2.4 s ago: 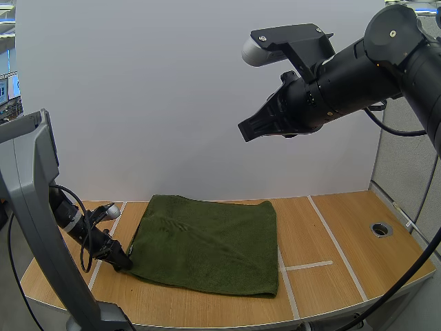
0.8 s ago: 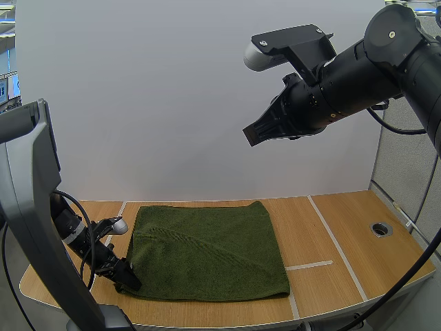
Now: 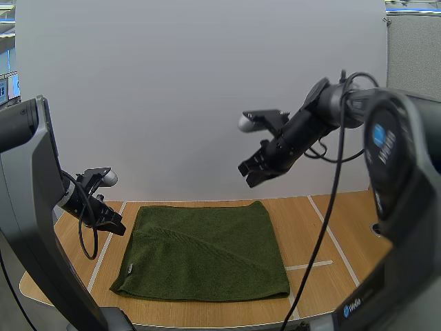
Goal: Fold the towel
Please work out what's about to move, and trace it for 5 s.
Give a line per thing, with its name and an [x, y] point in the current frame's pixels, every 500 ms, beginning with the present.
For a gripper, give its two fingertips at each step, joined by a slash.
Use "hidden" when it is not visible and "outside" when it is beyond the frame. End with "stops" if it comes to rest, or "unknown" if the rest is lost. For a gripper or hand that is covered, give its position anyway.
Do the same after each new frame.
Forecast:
robot's left gripper: [121, 232]/[123, 233] [159, 226]/[159, 226] [159, 226]/[160, 226] [156, 240]/[156, 240] [155, 244]/[155, 244] [157, 257]/[157, 257] [157, 264]/[157, 264] [152, 271]/[152, 271] [151, 272]/[151, 272] [150, 240]/[150, 240] [143, 213]/[143, 213]
robot's right gripper: [250, 180]/[250, 180] [251, 191]/[251, 191] [256, 198]/[256, 198] [252, 212]/[252, 212] [252, 214]/[252, 214] [253, 221]/[253, 221] [253, 221]/[253, 221] [255, 220]/[255, 220] [255, 220]/[255, 220] [246, 201]/[246, 201] [248, 227]/[248, 227]

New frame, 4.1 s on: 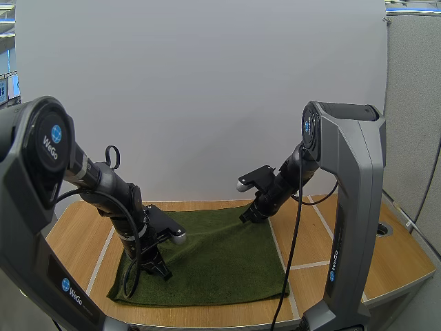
robot's left gripper: [151, 271]/[151, 271] [150, 224]/[150, 224] [142, 216]/[142, 216] [147, 223]/[147, 223] [149, 223]/[149, 223] [149, 220]/[149, 220] [149, 219]/[149, 219] [149, 219]/[149, 219] [149, 219]/[149, 219] [148, 219]/[148, 219] [147, 212]/[147, 212]
robot's right gripper: [255, 220]/[255, 220] [244, 202]/[244, 202] [249, 237]/[249, 237] [250, 268]/[250, 268] [259, 286]/[259, 286] [263, 289]/[263, 289] [269, 291]/[269, 291] [272, 285]/[272, 285] [275, 287]/[275, 287] [279, 289]/[279, 289] [277, 284]/[277, 284]

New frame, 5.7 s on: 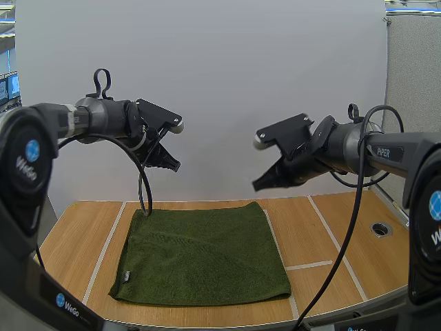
green towel: [203, 257] [203, 257] [203, 257] [203, 257] [203, 257] [203, 257] [203, 257] [203, 256] [203, 255] [195, 256] [184, 257]
robot's left gripper: [157, 159]/[157, 159] [143, 169]/[143, 169] [132, 181]/[132, 181] [124, 190]/[124, 190] [120, 183]/[120, 183] [120, 183]/[120, 183] [120, 183]/[120, 183] [120, 183]/[120, 183] [120, 183]/[120, 183] [116, 180]/[116, 180] [99, 188]/[99, 188]
robot's right gripper: [277, 178]/[277, 178] [287, 177]/[287, 177] [266, 187]/[270, 186] [259, 205]/[268, 200] [252, 200]/[261, 196] [250, 206]/[259, 202] [252, 208]/[255, 207] [250, 206]/[251, 205] [251, 194]/[251, 193] [230, 199]/[230, 199] [172, 199]/[172, 198]

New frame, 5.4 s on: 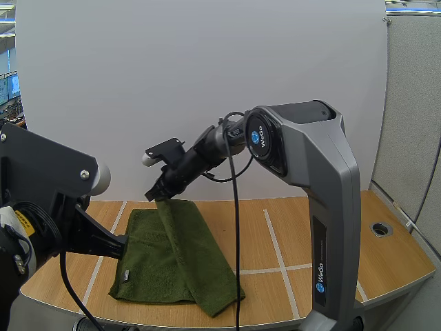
green towel: [176, 257] [173, 255] [170, 254] [167, 252] [167, 252] [167, 252] [167, 252] [167, 252] [167, 252] [166, 252] [162, 251]
robot's left gripper: [87, 195]/[87, 195] [85, 202]/[85, 202] [88, 209]/[88, 209] [110, 257]/[110, 257] [116, 267]/[116, 267] [115, 265]/[115, 265] [117, 281]/[117, 281] [120, 280]/[120, 280] stops
robot's right gripper: [156, 197]/[156, 197] [138, 184]/[139, 184] [136, 178]/[136, 178] [138, 180]/[138, 179] [139, 184]/[139, 183] [140, 185]/[141, 184] [140, 185]/[141, 184] [140, 185]/[141, 184] [140, 185]/[141, 185] [140, 185]/[140, 185] [119, 182]/[120, 181]

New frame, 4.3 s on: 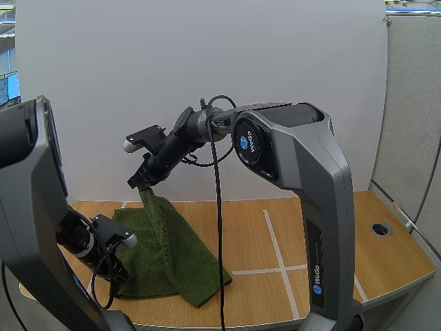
green towel: [167, 252] [166, 252] [157, 250] [154, 252] [153, 253] [153, 253] [153, 253] [152, 253] [152, 253] [152, 253] [157, 251]
robot's left gripper: [120, 283]/[120, 283] [120, 283]/[120, 283] [120, 283]/[120, 283] [120, 283]/[120, 283] [120, 283]/[120, 283] [121, 283]/[121, 283] [120, 283]/[120, 283] [121, 282]/[121, 282] [120, 282]/[120, 282] [120, 282]/[120, 282] [115, 259]/[115, 259]
robot's right gripper: [140, 185]/[141, 185] [137, 184]/[137, 184] [115, 183]/[115, 183] [106, 198]/[107, 198] [110, 201]/[110, 200] [109, 201]/[113, 199] [141, 190]/[157, 182] [150, 208]/[166, 200] [154, 210]/[166, 204] [160, 207]/[161, 207] [181, 212]/[181, 212]

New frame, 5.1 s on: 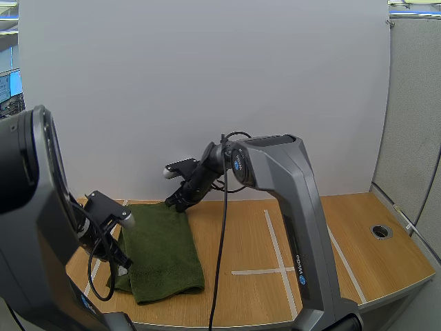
green towel: [158, 251] [166, 239] [169, 239] [172, 249] [176, 242] [176, 239] [177, 237] [178, 235] [179, 234] stops
robot's left gripper: [116, 257]/[116, 257] [117, 257]/[117, 257] [113, 254]/[120, 259] [112, 253]/[121, 260] [113, 259]/[127, 270] [124, 264]/[138, 274] [125, 257]/[140, 264] [121, 271]/[137, 276] [133, 278]/[147, 284] [135, 279]/[148, 284] [142, 282]/[143, 282]
robot's right gripper: [185, 212]/[185, 212] [202, 213]/[202, 212] [208, 216]/[208, 216] [220, 220]/[220, 220] [221, 220]/[222, 220] stops

